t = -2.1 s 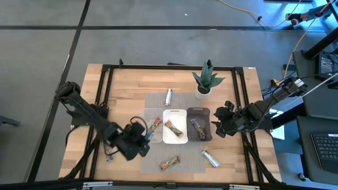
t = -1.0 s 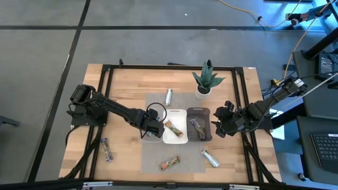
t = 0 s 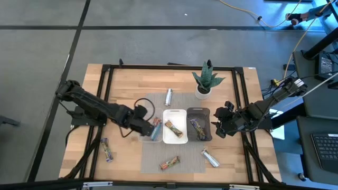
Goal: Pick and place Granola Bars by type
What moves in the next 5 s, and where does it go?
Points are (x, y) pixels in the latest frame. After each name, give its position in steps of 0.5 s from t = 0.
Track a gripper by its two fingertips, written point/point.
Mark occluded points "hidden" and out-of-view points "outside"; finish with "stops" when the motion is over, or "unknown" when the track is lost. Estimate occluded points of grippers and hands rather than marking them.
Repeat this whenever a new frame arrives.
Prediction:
purple and blue granola bar: (107, 150) (107, 150) hidden hidden (107, 150) (107, 150) (110, 149) (116, 149) (122, 150) hidden hidden
robot's left gripper: (143, 122)/(148, 126) (121, 134)/(128, 135) (111, 143)/(118, 145) (100, 152)/(107, 154) (104, 152)/(111, 153) (106, 154)/(113, 155) (110, 152)/(117, 154) (115, 152)/(122, 154) (126, 156)/(131, 160) stops

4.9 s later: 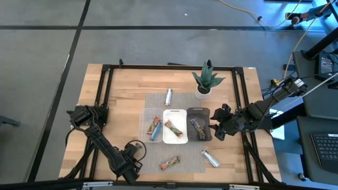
purple and blue granola bar: hidden (135, 149) (151, 140) (163, 135) (175, 132) (182, 130) (183, 129) (186, 128) (190, 128) (194, 127) (196, 125)
robot's left gripper: (127, 156)/(131, 159) (130, 153)/(133, 155) (149, 143)/(151, 146) (173, 133)/(175, 137) (182, 127)/(183, 132) (183, 128)/(184, 133) (183, 128)/(184, 133) (183, 128)/(184, 133) (179, 128)/(180, 135) (172, 126)/(172, 134) (172, 126)/(172, 134)
robot's right gripper: (208, 126)/(211, 119) (206, 127)/(209, 120) (198, 131)/(198, 122) (191, 136)/(190, 124) (189, 135)/(188, 119) (187, 135)/(184, 122) (186, 133)/(184, 124) (186, 131)/(185, 126) (186, 132)/(184, 126) (188, 128)/(189, 124) (196, 121)/(198, 119)

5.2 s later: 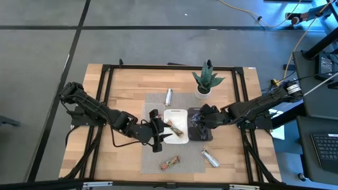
purple and blue granola bar: (196, 124) (198, 130) stops
robot's left gripper: (171, 127)/(172, 133) (172, 127)/(173, 134) (168, 123)/(169, 130) (152, 104)/(153, 110) (154, 95)/(155, 100) (151, 97)/(152, 102) (151, 104)/(152, 108) (151, 101)/(152, 105) stops
robot's right gripper: (196, 122)/(198, 119) (196, 127)/(198, 124) (196, 129)/(199, 126) (196, 129)/(199, 127) (194, 132)/(200, 128) (189, 132)/(195, 128) (191, 139)/(197, 134) (200, 156)/(205, 150) (210, 164)/(217, 158) (209, 162)/(216, 157) (208, 164)/(214, 159)

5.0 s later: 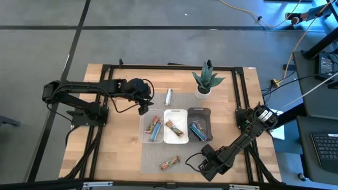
robot's left gripper: (153, 99)/(154, 104) (153, 99)/(154, 104) (152, 99)/(153, 104) (150, 99)/(151, 104) (146, 105)/(146, 110) (146, 105)/(146, 110) (146, 105)/(147, 110) (147, 105)/(148, 110) (147, 104)/(148, 110) (156, 109)/(155, 120) (172, 131)/(170, 142)
robot's right gripper: (208, 164)/(214, 159) (209, 164)/(213, 161) (204, 175)/(207, 171) (190, 147)/(193, 143) (175, 129)/(179, 127) (176, 130)/(180, 128) (175, 131)/(179, 129) (173, 131)/(179, 126) (184, 141)/(187, 134) (201, 139)/(205, 131) (212, 137)/(212, 130)

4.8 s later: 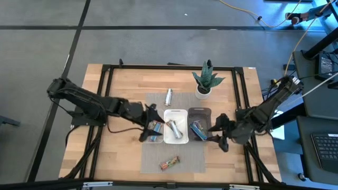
robot's left gripper: (165, 123)/(162, 135) (173, 141)/(174, 153) (169, 156)/(171, 168) (170, 156)/(172, 167) (168, 157)/(170, 168) (170, 159)/(172, 169) (170, 160)/(171, 170) (169, 162)/(170, 168) (170, 163)/(170, 168) (171, 162)/(172, 166) (157, 144)/(159, 148)
robot's right gripper: (207, 139)/(208, 131) (217, 138)/(216, 130) (218, 137)/(217, 129) stops

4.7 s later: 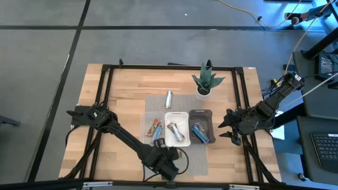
red and blue granola bar: hidden hidden (166, 139) (165, 138) hidden hidden hidden (146, 132) stops
robot's left gripper: (168, 155)/(170, 160) (160, 139)/(163, 143) (161, 137)/(164, 141) (155, 133)/(158, 135) (150, 131)/(154, 132) (152, 124)/(156, 125) (151, 119)/(155, 120) (151, 104)/(155, 106) (161, 85)/(167, 90) (165, 87)/(171, 92) (166, 91)/(172, 96)
robot's right gripper: (219, 136)/(219, 128) (219, 136)/(219, 128) (219, 136)/(219, 128) (219, 136)/(219, 128) (219, 136)/(218, 128) (219, 136)/(219, 128) (218, 137)/(218, 128) (215, 135)/(214, 127) (210, 120)/(212, 113) (208, 113)/(211, 107) (207, 111)/(211, 105)

